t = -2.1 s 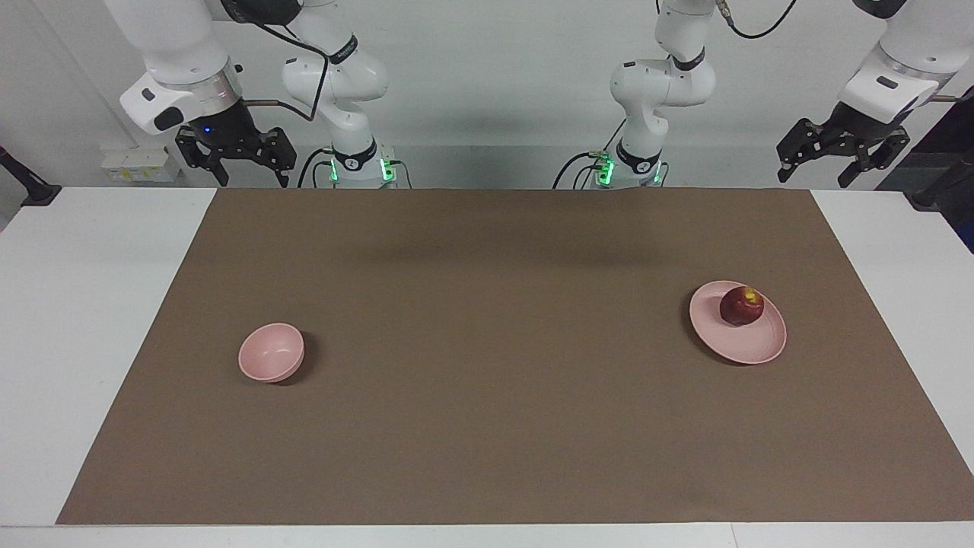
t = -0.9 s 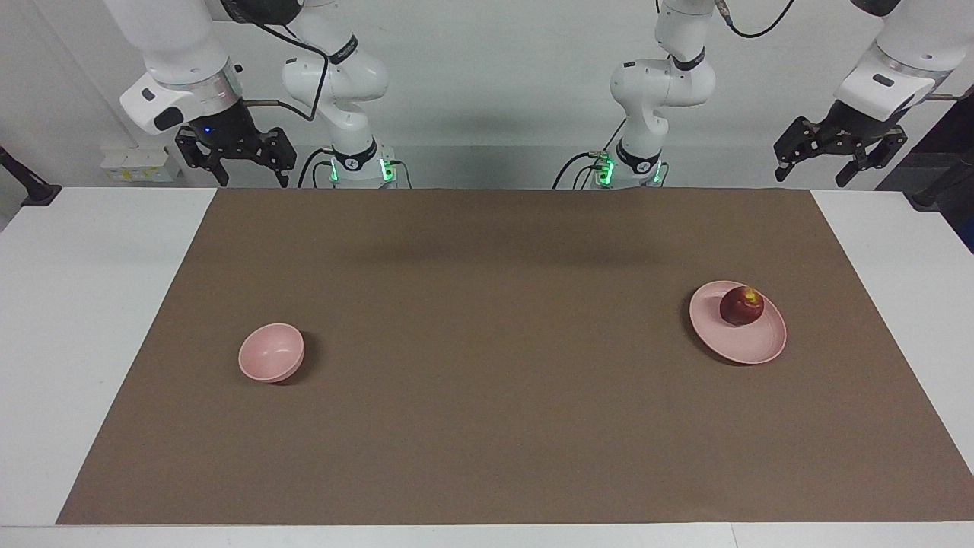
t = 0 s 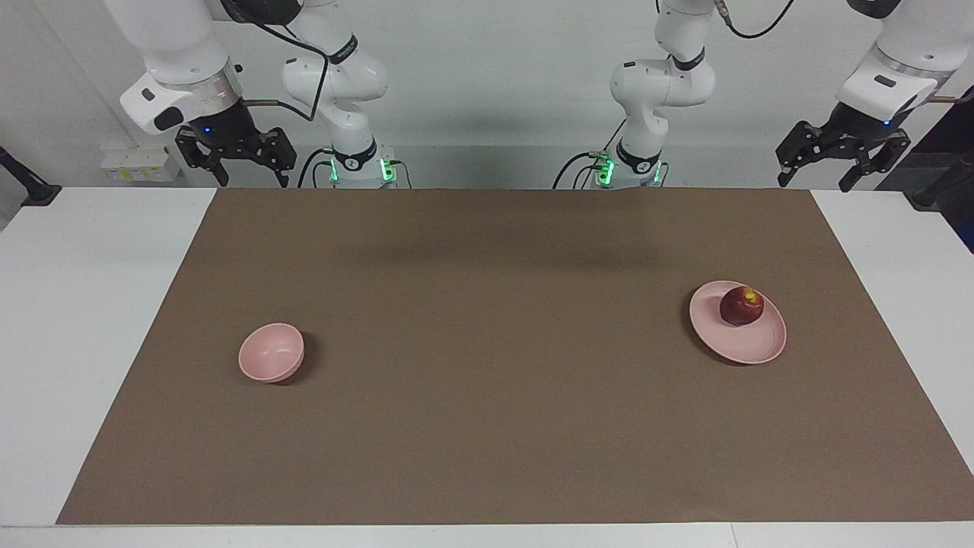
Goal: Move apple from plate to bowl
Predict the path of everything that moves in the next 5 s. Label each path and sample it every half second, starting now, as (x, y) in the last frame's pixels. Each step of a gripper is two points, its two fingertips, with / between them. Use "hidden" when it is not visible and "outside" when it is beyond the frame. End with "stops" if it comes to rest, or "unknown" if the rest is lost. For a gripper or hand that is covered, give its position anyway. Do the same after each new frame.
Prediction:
red apple: (741, 306) (741, 306) (741, 306) (741, 306) (741, 306) (741, 306) (741, 306) (741, 305) (742, 303) (743, 293) (675, 268)
robot's left gripper: (785, 182)/(843, 187) (778, 205)/(832, 209) (752, 245)/(800, 249) (739, 262)/(783, 269) (730, 283)/(770, 289) (731, 300)/(769, 305) (731, 309)/(769, 313) (729, 309)/(759, 314) (728, 307)/(759, 312) (722, 271)/(752, 280) (659, 260)/(680, 274)
robot's right gripper: (227, 182)/(283, 183) (227, 182)/(283, 183) (227, 182)/(282, 183) (234, 185)/(289, 187) (294, 191)/(341, 197) (362, 206)/(401, 216) (420, 210)/(446, 231) (480, 211)/(496, 240) (505, 217)/(514, 250) stops

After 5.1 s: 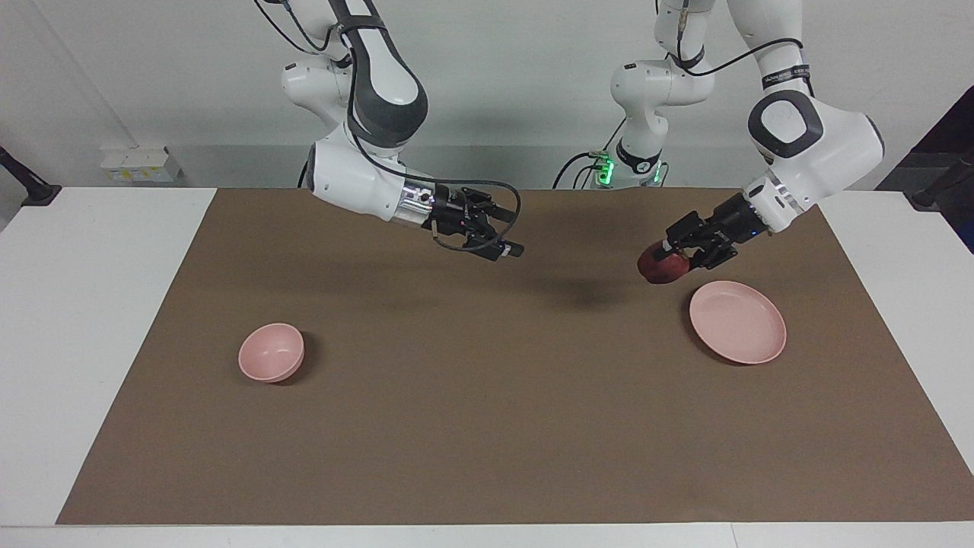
red apple: (662, 263) (636, 256) (605, 247) (574, 235) (568, 227) (568, 228) (562, 234) (532, 256) (476, 291) (409, 323) (358, 338)
robot's left gripper: (652, 258)/(672, 273) (624, 246)/(633, 264) (590, 239)/(598, 258) (572, 228)/(581, 248) (563, 223)/(573, 242) (561, 222)/(572, 241) (549, 213)/(568, 237) (562, 227)/(590, 249) (606, 249)/(644, 265) (679, 259)/(724, 270) (746, 221)/(800, 230)
robot's right gripper: (512, 219)/(521, 250) (529, 225)/(534, 256) (541, 224)/(546, 253) (551, 219)/(557, 248) (560, 217)/(566, 241) (559, 218)/(564, 240) (557, 220)/(561, 242) (531, 243)/(536, 262) (473, 285)/(489, 296) (398, 319)/(425, 326) (318, 340)/(354, 345)

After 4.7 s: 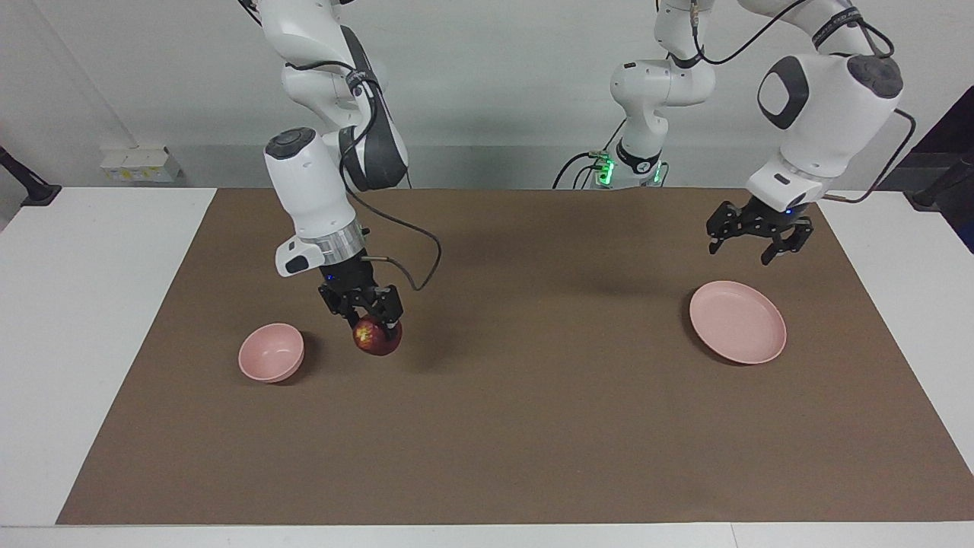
red apple: (377, 333) (342, 343) (293, 352) (273, 348) (269, 351) (273, 353) stops
robot's left gripper: (715, 251)/(764, 261) (756, 193)/(814, 202) (773, 180)/(831, 188) stops
robot's right gripper: (360, 330)/(391, 336) (289, 348)/(326, 351) (257, 345)/(293, 348) (251, 340)/(286, 342) (251, 353)/(286, 355) (246, 344)/(290, 348) (239, 307)/(287, 312) (233, 245)/(284, 250) (273, 206)/(324, 212) (237, 192)/(289, 196) (223, 168)/(277, 173)

